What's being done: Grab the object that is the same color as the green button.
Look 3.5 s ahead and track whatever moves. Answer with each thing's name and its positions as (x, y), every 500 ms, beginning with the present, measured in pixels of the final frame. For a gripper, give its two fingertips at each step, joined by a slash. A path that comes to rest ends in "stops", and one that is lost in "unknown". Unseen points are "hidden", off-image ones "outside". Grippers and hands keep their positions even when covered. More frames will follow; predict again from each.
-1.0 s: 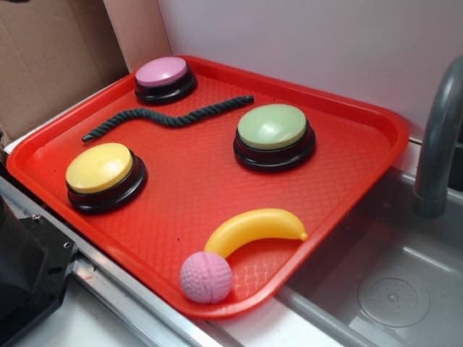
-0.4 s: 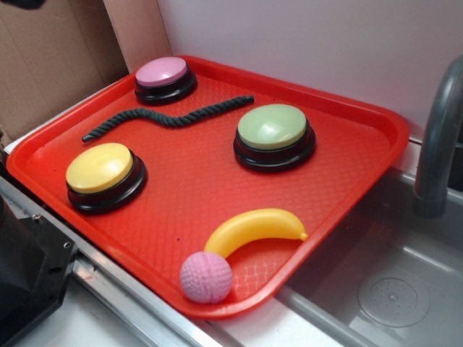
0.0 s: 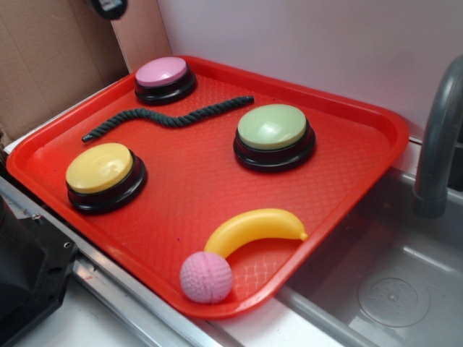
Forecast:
dark green rope: (168, 119) (168, 119) (168, 119) (168, 119) (168, 119) (168, 118) (166, 118) (156, 83)
robot's right gripper: outside/(122, 17) (165, 32)/(177, 56) (187, 73)/(198, 96) (194, 105)/(206, 131) (200, 114)/(209, 134) (200, 118)/(204, 125) (201, 120)/(204, 125) (180, 52)/(187, 57)

